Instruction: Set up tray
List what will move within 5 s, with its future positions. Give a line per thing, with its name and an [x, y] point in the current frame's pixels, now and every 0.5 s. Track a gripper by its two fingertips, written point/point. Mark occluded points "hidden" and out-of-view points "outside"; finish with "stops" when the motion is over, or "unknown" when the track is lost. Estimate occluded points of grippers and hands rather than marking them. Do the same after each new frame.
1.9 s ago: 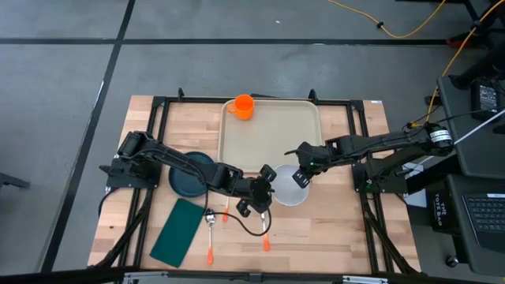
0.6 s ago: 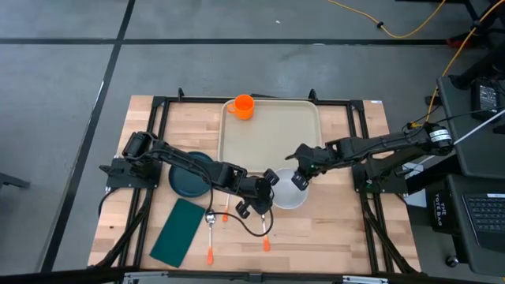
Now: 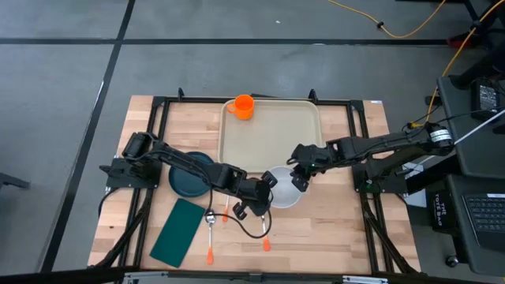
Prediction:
white bowl: [282, 187] [273, 188] [262, 177] [253, 166] [256, 169] [264, 180] [271, 189] stops
robot's left gripper: [268, 202]/[268, 202] [260, 202]/[259, 202] [251, 193]/[251, 193] [245, 184]/[245, 184] [246, 186]/[246, 186] [253, 193]/[253, 193] [259, 206]/[259, 206] stops
robot's right gripper: [291, 175]/[293, 171] [292, 159]/[294, 153] [296, 170]/[296, 170] stops

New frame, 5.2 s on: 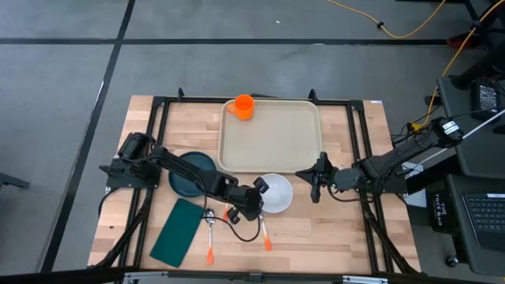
dark teal plate: [193, 174] [193, 174] [193, 174] [193, 174] [192, 174] [194, 172] [198, 170] [197, 170] [210, 166] [234, 154] [243, 150]
robot's left gripper: [263, 204]/[260, 207] [252, 195]/[248, 201] [220, 189]/[219, 195] [202, 192]/[202, 198] [202, 190]/[202, 196] [202, 190]/[202, 195] [199, 194]/[199, 194] [198, 192]/[199, 193] [208, 189]/[208, 189] [227, 176]/[227, 176] [235, 167]/[235, 167]

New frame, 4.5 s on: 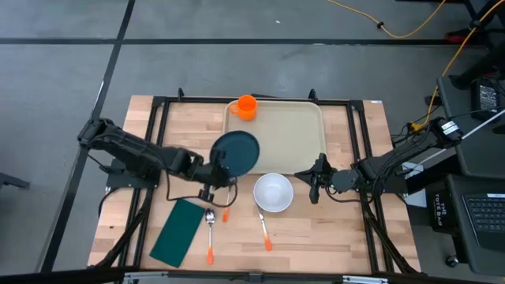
dark teal plate: [234, 154] [243, 150] [252, 146] [250, 146] stops
robot's left gripper: [227, 176]/[227, 176] [235, 167]/[235, 167] [241, 163]/[241, 163] [241, 164]/[240, 164] [240, 162]/[240, 162] [241, 163]/[240, 166] [242, 161]/[241, 164] [257, 174]/[255, 179] [261, 199]/[259, 205] [264, 205]/[261, 210] [262, 203]/[259, 208]

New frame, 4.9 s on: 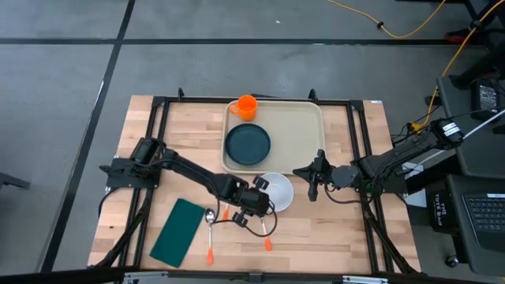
white bowl: [274, 192] [271, 191] [269, 189] [267, 188] [252, 170] [251, 147] [249, 134] stops
robot's left gripper: [262, 202]/[260, 207] [261, 205]/[259, 207] [260, 207]/[260, 207] [254, 204]/[254, 204] [243, 186]/[243, 186] [245, 162]/[245, 162] [246, 150]/[246, 150] [245, 150]/[245, 150] [244, 152]/[244, 152] stops

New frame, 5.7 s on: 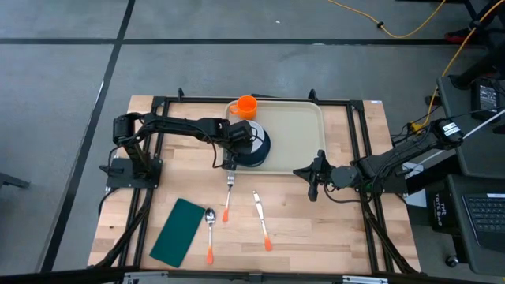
robot's left gripper: [244, 152]/[243, 153] [244, 152]/[243, 154] [244, 152]/[243, 154] [244, 152]/[243, 154] [244, 152]/[244, 153] [245, 152]/[244, 153] [246, 153]/[245, 154] [246, 151]/[245, 155] [245, 148]/[244, 155] [240, 146]/[239, 153] [231, 161]/[230, 165]

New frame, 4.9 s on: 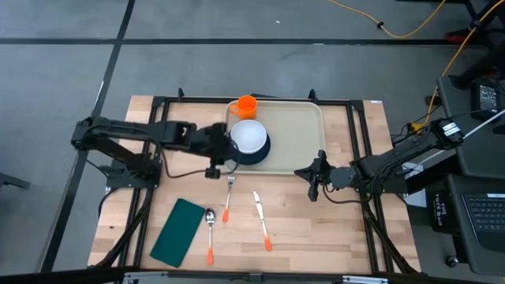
robot's left gripper: [234, 153]/[234, 158] [218, 190]/[218, 190] [201, 213]/[201, 213] [185, 233]/[185, 233] [182, 261]/[182, 261] [179, 267]/[179, 267] [177, 267]/[178, 269] [178, 264]/[182, 269] [170, 262]/[174, 269] [170, 260]/[175, 267] [173, 259]/[175, 261]

